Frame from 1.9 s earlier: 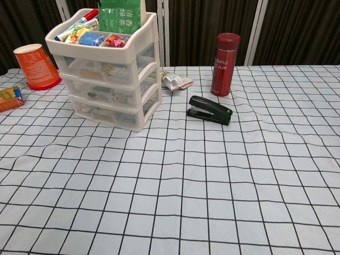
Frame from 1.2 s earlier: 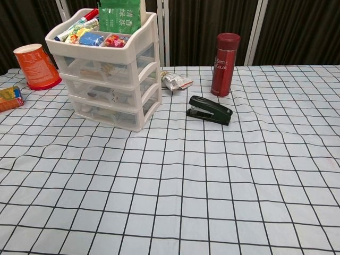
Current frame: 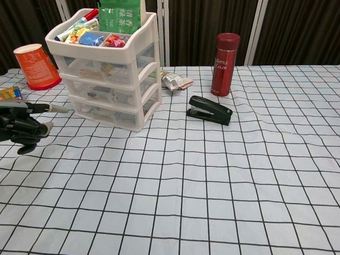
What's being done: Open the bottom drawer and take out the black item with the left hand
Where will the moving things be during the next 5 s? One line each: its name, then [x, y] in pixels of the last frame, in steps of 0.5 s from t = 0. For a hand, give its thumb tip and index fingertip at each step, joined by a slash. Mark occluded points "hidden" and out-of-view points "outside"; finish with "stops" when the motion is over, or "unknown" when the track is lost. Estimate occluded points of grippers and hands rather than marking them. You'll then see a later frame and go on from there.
five-fingered robot hand: [52, 123]/[69, 111] [83, 124]/[93, 115] [91, 125]/[99, 116] [98, 126]/[105, 117] [103, 125]/[111, 119] [105, 126]/[113, 121] [108, 127]/[116, 122] [110, 127]/[119, 123] [110, 132]/[123, 127] [94, 133]/[111, 130] [88, 130]/[105, 127]

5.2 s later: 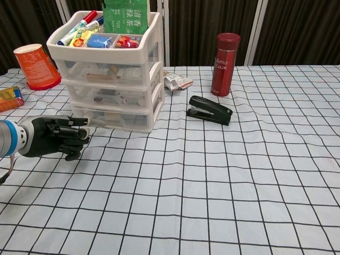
clear plastic drawer: [117, 110] [117, 110] [117, 110] [118, 111] [119, 112] [118, 116] stops
five-fingered robot hand: [89, 129]/[105, 124] [95, 126]/[110, 123] [101, 126]/[116, 125] [107, 128]/[121, 127] [112, 130]/[127, 128] [108, 138]/[127, 138] [94, 136]/[115, 131] [68, 124]/[89, 116] [60, 121]/[79, 114] [65, 122]/[83, 115] [67, 123]/[86, 117]

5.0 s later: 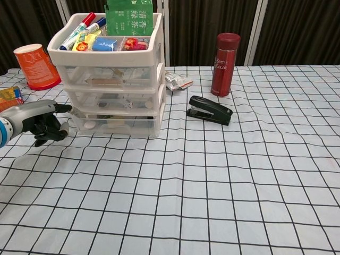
clear plastic drawer: [117, 118] [117, 121] [114, 130] [110, 145] stops
bunch of black keys: [147, 115] [147, 118] [146, 125] [142, 145] stops
five-fingered robot hand: [67, 123]/[86, 117] [65, 124]/[83, 122] [61, 129]/[80, 134] [59, 137]/[69, 152] [54, 123]/[72, 130] [51, 106]/[67, 100] [59, 124]/[75, 101] [71, 134]/[86, 112] [91, 137]/[103, 120] [109, 138]/[120, 126] [113, 142]/[125, 131]

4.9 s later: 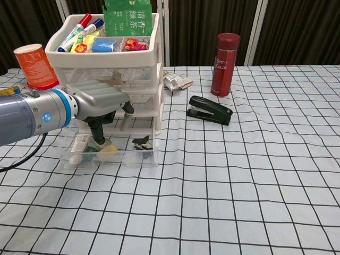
bunch of black keys: [142, 145] [142, 145] [142, 145] [142, 145] [142, 145] [143, 145] [143, 147] [143, 144] [120, 124] [53, 109] [1, 115]
five-fingered robot hand: [111, 142]/[122, 131] [123, 143]/[134, 133] [130, 144]/[141, 135] [133, 146]/[143, 137] [134, 145]/[142, 139] [136, 147]/[143, 140] [137, 147]/[142, 141] [136, 142]/[142, 137] [110, 120]/[117, 115] [56, 105]/[58, 100] outside

